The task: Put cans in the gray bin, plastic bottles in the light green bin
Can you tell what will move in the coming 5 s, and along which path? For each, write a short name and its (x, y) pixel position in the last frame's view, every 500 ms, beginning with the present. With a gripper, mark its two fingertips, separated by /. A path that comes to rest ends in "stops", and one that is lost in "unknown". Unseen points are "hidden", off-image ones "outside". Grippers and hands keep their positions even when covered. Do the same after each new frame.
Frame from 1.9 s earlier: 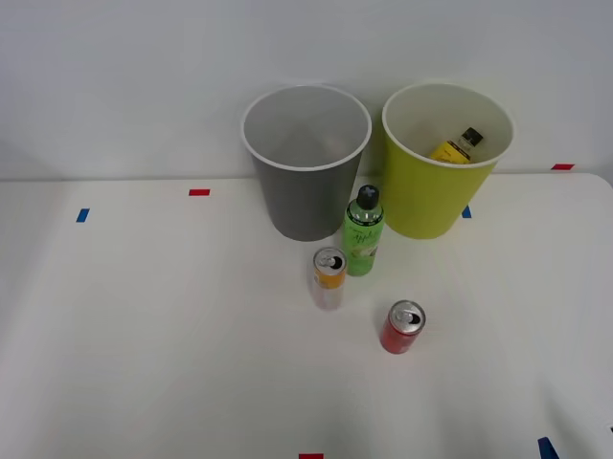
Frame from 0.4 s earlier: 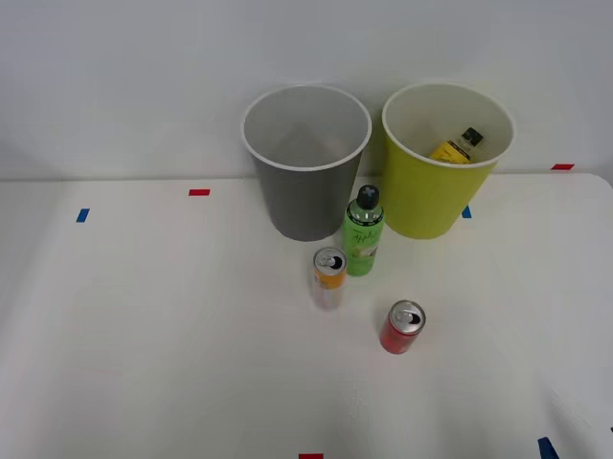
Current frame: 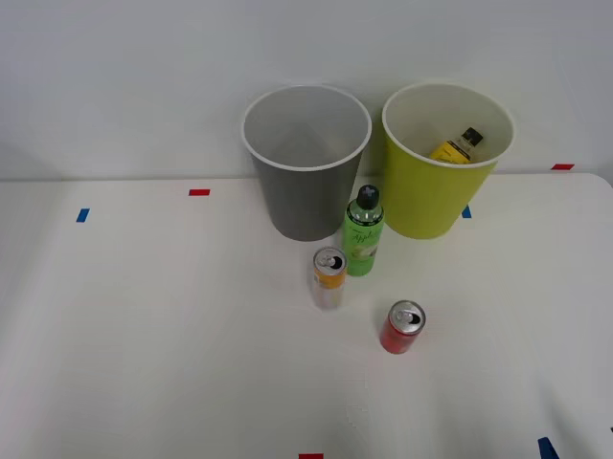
robot's right gripper: (549, 447)/outside (539, 455)/(602, 447) outside/(584, 442) (472, 422)/(539, 404) (443, 385)/(505, 367) (436, 380)/(496, 362) (415, 345)/(471, 330) (400, 343)/(459, 328) (384, 321)/(442, 309) (378, 315)/(434, 299) (369, 317)/(425, 302)

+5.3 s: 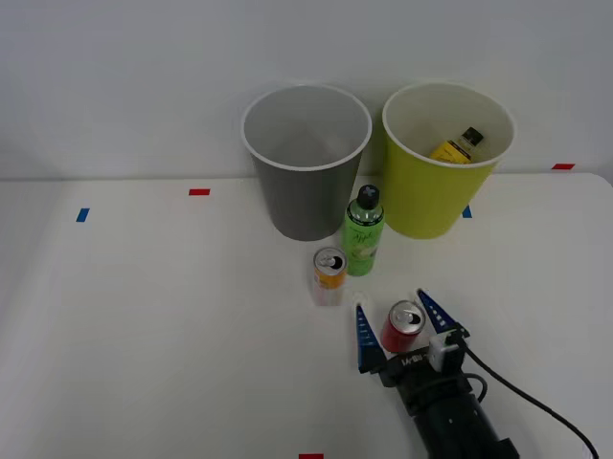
red soda can: (402, 327) (402, 327) (402, 327) (402, 327) (402, 327) (405, 327) (414, 326) (426, 320) (439, 314) (417, 227) (374, 126)
robot's right gripper: (363, 311)/(419, 297) (363, 307)/(419, 293) (373, 322)/(430, 306) (371, 323)/(430, 304) (375, 324)/(433, 305) (387, 321)/(417, 310) (403, 314)/(405, 313) (411, 312)/(412, 312) (441, 307)/(442, 307) (418, 209)/(419, 209) (378, 98)/(379, 98)

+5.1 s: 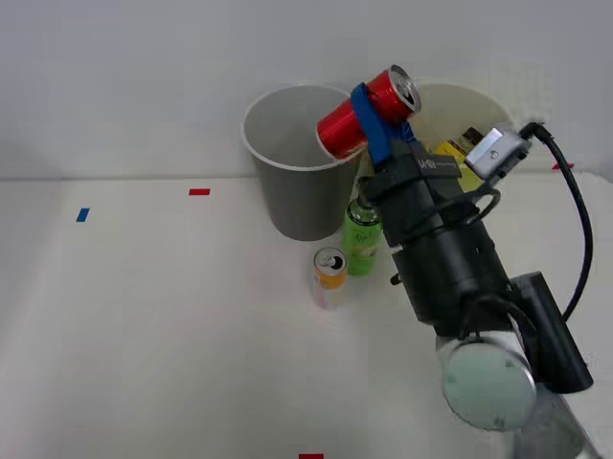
red soda can: (368, 113) (319, 84) (305, 72) (305, 78) (302, 116) (305, 162) (310, 169) hidden hidden hidden hidden
robot's right gripper: (371, 91)/(372, 91) (319, 64)/(320, 64) (303, 47)/(304, 47) (297, 69)/(298, 69) (290, 66)/(301, 64) (264, 68)/(328, 62) (264, 63)/(328, 62) (270, 57)/(335, 58) (335, 66)/(394, 77) (408, 173)/(470, 175) (464, 277)/(536, 274)

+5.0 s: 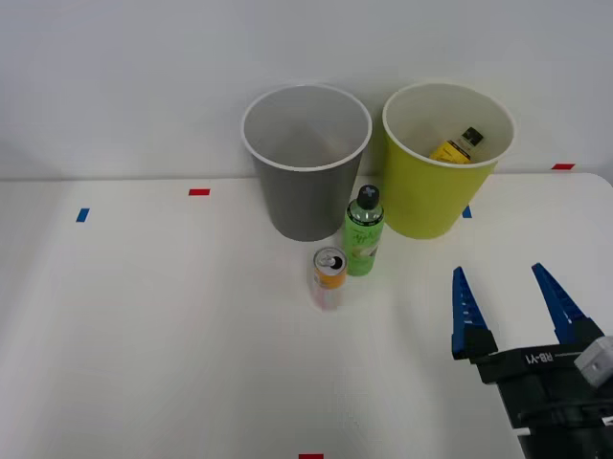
robot's right gripper: (464, 277)/(536, 274) (504, 353)/(580, 355) (505, 407)/(575, 403) (511, 440)/(580, 424) (528, 451)/(596, 429) (533, 457)/(602, 433) outside/(603, 443) outside/(606, 445) outside/(604, 449) stops

